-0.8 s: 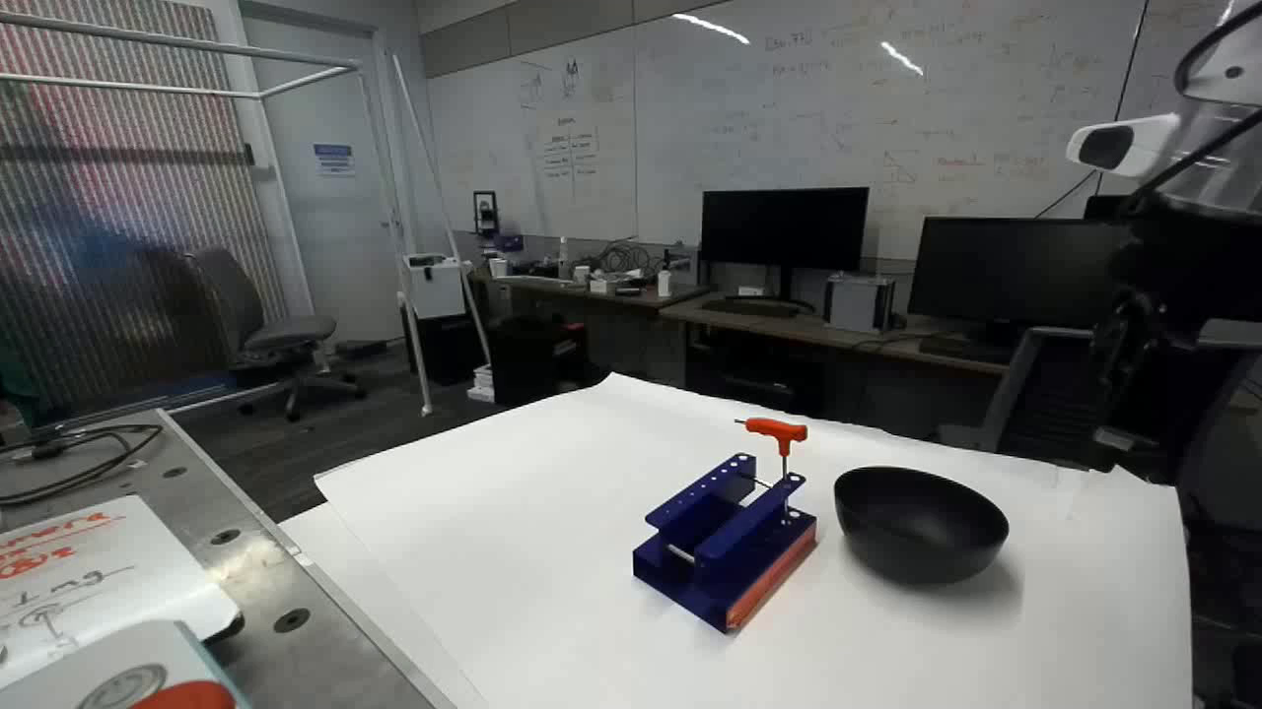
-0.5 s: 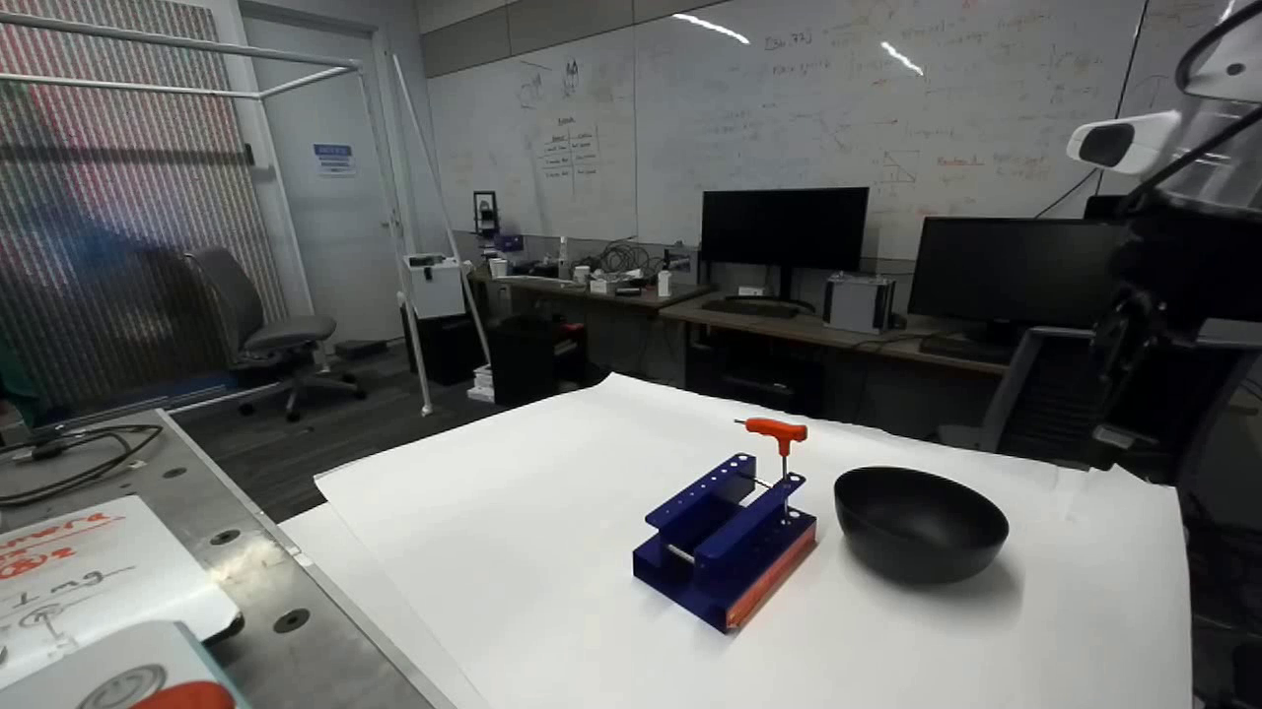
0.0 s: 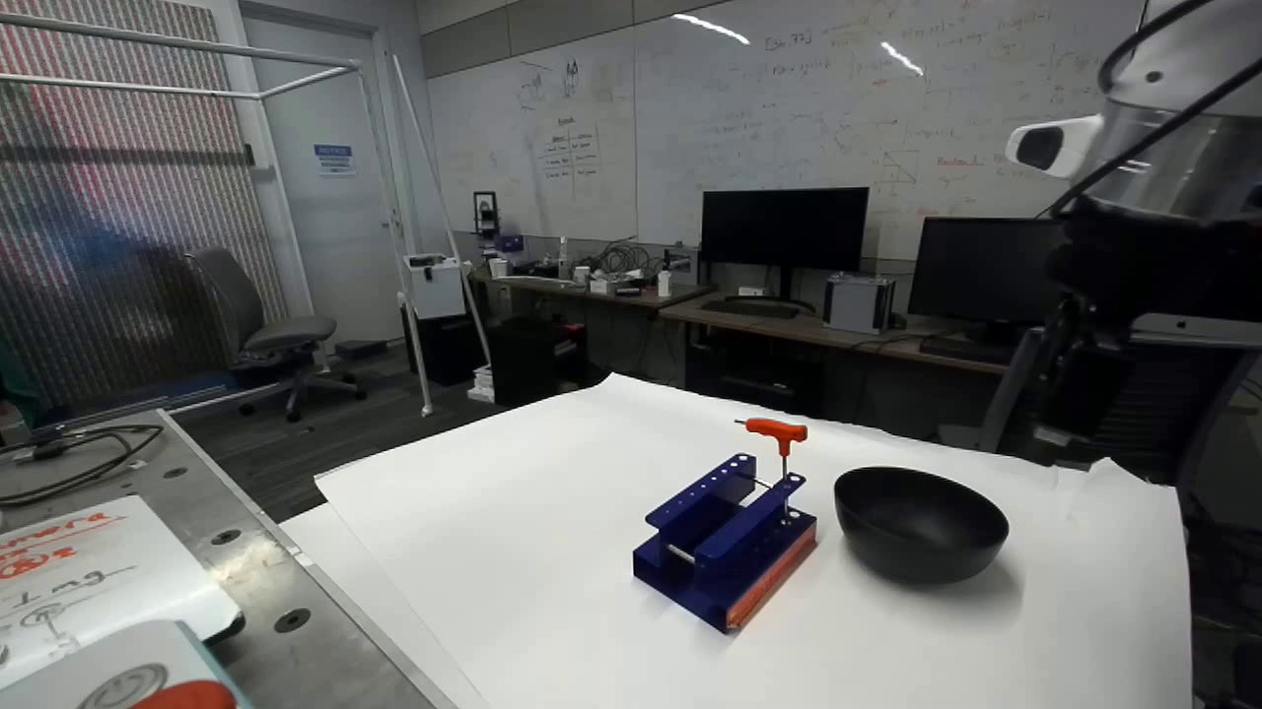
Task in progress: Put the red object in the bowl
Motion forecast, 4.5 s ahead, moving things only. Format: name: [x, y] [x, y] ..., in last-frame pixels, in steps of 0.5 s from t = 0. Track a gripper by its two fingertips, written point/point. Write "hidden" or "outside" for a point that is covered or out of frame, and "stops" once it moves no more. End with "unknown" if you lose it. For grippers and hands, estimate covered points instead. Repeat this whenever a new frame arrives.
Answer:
red T-handle hex key: [779, 445] [779, 445] [779, 445] [779, 445] [778, 446] [782, 416] [867, 397] [901, 428] [876, 484] [864, 498]
gripper: [1037, 392]/[1032, 457] [881, 392]/[855, 450] [801, 400]/[766, 445] [802, 410]/[768, 448] [794, 441]/[781, 459] [798, 418]/[792, 427] [902, 328]/[896, 338] [917, 424]/[911, 437] [896, 468]/[890, 481] [891, 458]/[866, 497]

